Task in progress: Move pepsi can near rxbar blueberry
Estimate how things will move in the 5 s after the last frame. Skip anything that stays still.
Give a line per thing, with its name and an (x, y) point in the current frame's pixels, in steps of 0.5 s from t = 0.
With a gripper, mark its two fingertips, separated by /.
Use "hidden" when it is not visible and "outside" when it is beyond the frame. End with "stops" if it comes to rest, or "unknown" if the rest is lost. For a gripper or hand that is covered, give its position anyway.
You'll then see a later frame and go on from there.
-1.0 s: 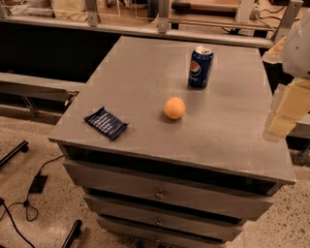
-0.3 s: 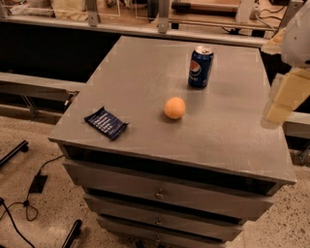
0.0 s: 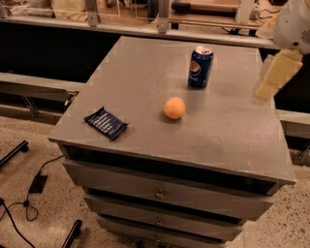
blue Pepsi can: (201, 67) (201, 67) (201, 67) (201, 67) (201, 66) (201, 66) (201, 63) (193, 66) (179, 71) (172, 74) (170, 75)
robot gripper with cream fingers: (257, 101)/(256, 34) (232, 79)/(239, 24) (215, 70)/(228, 23) (204, 68)/(219, 28) (200, 66)/(212, 36) (196, 65)/(204, 44) (195, 63)/(201, 46) (188, 66)/(193, 48) (175, 71)/(180, 51) (165, 75)/(171, 54) (163, 77)/(169, 55)

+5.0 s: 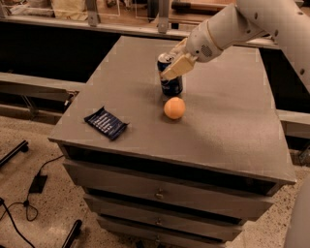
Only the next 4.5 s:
blue Pepsi can: (170, 75) (166, 73) (163, 71) (144, 68) (132, 69) (129, 79) (129, 84) (128, 86) stops
robot gripper with cream fingers: (163, 77)/(169, 55) (158, 76)/(163, 51) (156, 74)/(161, 48) (138, 70)/(143, 47) (126, 71)/(131, 48) (123, 80)/(128, 57) (123, 85)/(129, 62) (125, 93)/(127, 59) (129, 95)/(129, 51) (138, 85)/(133, 38)

